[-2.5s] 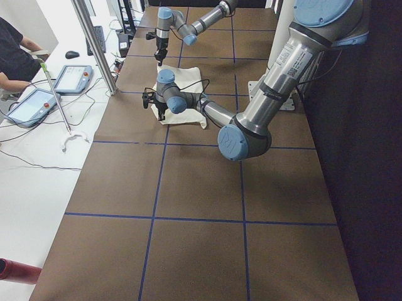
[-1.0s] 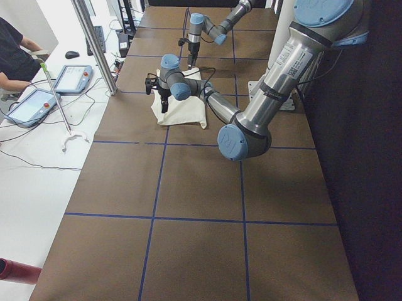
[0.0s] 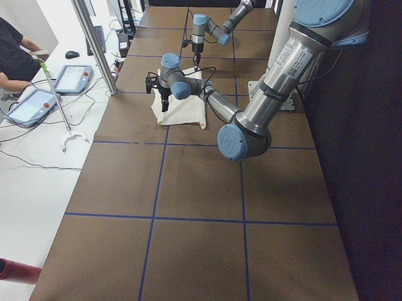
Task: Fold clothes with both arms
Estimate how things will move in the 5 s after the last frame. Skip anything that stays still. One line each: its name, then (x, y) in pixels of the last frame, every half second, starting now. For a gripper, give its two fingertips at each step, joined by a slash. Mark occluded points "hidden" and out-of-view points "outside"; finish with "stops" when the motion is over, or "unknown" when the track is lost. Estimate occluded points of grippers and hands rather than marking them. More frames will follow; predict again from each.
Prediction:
cream cloth garment: (180, 97) (194, 90) (208, 83) (214, 80) (213, 80) (212, 81) (212, 81) (212, 81) (202, 85) (191, 90) (180, 95)
robot's left gripper: (164, 112)/(163, 99) (164, 112)/(163, 99) (164, 110)/(163, 97) (173, 108)/(171, 95) (200, 105)/(195, 94) (212, 106)/(207, 97) (215, 108)/(210, 100) (213, 106)/(212, 106) (201, 104)/(201, 104) (172, 102)/(172, 102) (144, 101)/(144, 101)
robot's right gripper: (196, 71)/(197, 71) (213, 63)/(213, 63) (241, 63)/(241, 63) (237, 62)/(238, 60) (212, 50)/(216, 49) (206, 48)/(210, 48) (206, 48)/(209, 48) (206, 48)/(209, 48) (205, 49)/(209, 48) (205, 50)/(209, 49) (204, 53)/(208, 52)

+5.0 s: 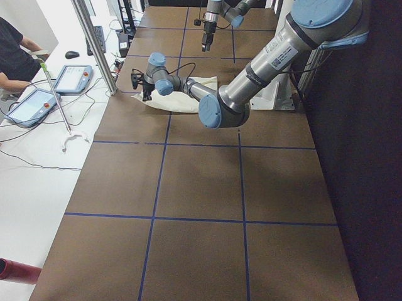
robot's left gripper: (145, 101)/(145, 101) (141, 102)/(140, 99) (141, 108)/(141, 96) (155, 113)/(154, 100) (162, 110)/(162, 96) (163, 110)/(163, 97) (163, 111)/(164, 97) (165, 110)/(165, 96) (166, 108)/(166, 95) (186, 109)/(184, 96) (213, 111)/(208, 100)
robot's right gripper: (204, 53)/(208, 51) (203, 54)/(207, 53) (200, 57)/(204, 55) (194, 69)/(197, 64) (193, 83)/(195, 75) (197, 87)/(198, 78) (197, 86)/(197, 77) (193, 81)/(193, 72) (189, 75)/(189, 66) (188, 69)/(189, 61) (190, 66)/(191, 59)

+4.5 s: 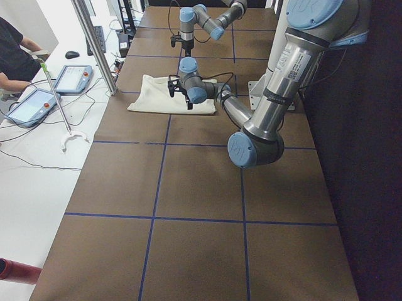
robot's left gripper: (189, 109)/(187, 96) (214, 111)/(209, 101) (215, 114)/(210, 105) (214, 115)/(209, 107) (213, 113)/(210, 108) (212, 111)/(211, 110) (214, 107)/(213, 107) (217, 104)/(217, 103) stops
robot's right gripper: (189, 69)/(189, 61) (191, 66)/(191, 59) (191, 66)/(191, 59) (191, 66)/(191, 59) (191, 66)/(191, 59) (191, 66)/(191, 59) (192, 66)/(193, 60) (201, 74)/(205, 69) (207, 79)/(214, 74) (211, 84)/(219, 78) (211, 86)/(219, 80)

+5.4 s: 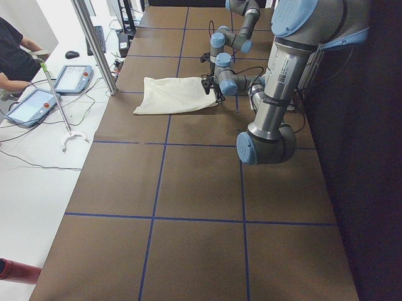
cream cloth garment: (177, 95) (177, 95) (177, 95) (181, 95) (184, 95) (189, 94) (197, 93) (193, 94) (188, 95) (184, 95) (183, 96)
robot's left gripper: (218, 102)/(217, 101) (218, 102)/(217, 101) (218, 102)/(217, 101) (218, 102)/(217, 101) (219, 99)/(218, 98) (233, 94)/(233, 93) (238, 90)/(238, 90) (220, 82)/(219, 81) (188, 82)/(187, 81) (173, 93)/(173, 92) (171, 96)/(171, 95)
robot's right gripper: (211, 86)/(219, 80) (212, 87)/(219, 81) (213, 87)/(218, 83) (215, 85)/(215, 85) (215, 83)/(215, 83) (228, 76)/(229, 75) (229, 75)/(229, 75) (206, 69)/(206, 69) (185, 73)/(185, 73) (177, 79)/(177, 79) (174, 79)/(175, 79)

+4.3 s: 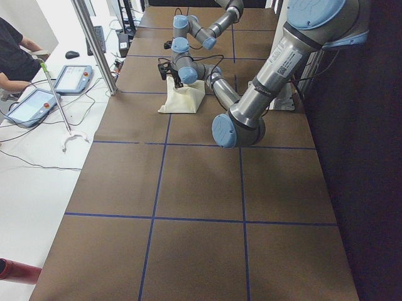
robot's left gripper: (177, 88)/(177, 87) (172, 95)/(171, 94) (171, 95)/(171, 95) (166, 101)/(165, 95) (167, 100)/(165, 87) (177, 102)/(176, 88) (179, 105)/(179, 91) (186, 104)/(185, 90) (192, 102)/(192, 88) (204, 101)/(204, 87) (213, 101)/(212, 86)
robot's right gripper: (179, 76)/(179, 76) (176, 80)/(176, 80) (173, 78)/(173, 78) (165, 72)/(171, 70) (160, 66)/(170, 63) (159, 58)/(168, 56) (159, 55)/(167, 52) stops

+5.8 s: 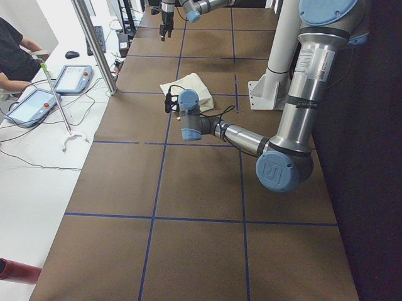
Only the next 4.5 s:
robot's left gripper: (185, 118)/(187, 102) (143, 147)/(149, 130) (129, 180)/(143, 166) (147, 195)/(163, 180) (153, 215)/(167, 197) (157, 221)/(170, 202) (158, 223)/(170, 203) (159, 224)/(167, 202) stops
robot's right gripper: (164, 42)/(169, 38) (175, 29)/(176, 24) (188, 17)/(187, 11) (197, 7)/(197, 3) (198, 3)/outside (197, 3)/outside (195, 7)/(196, 2) stops

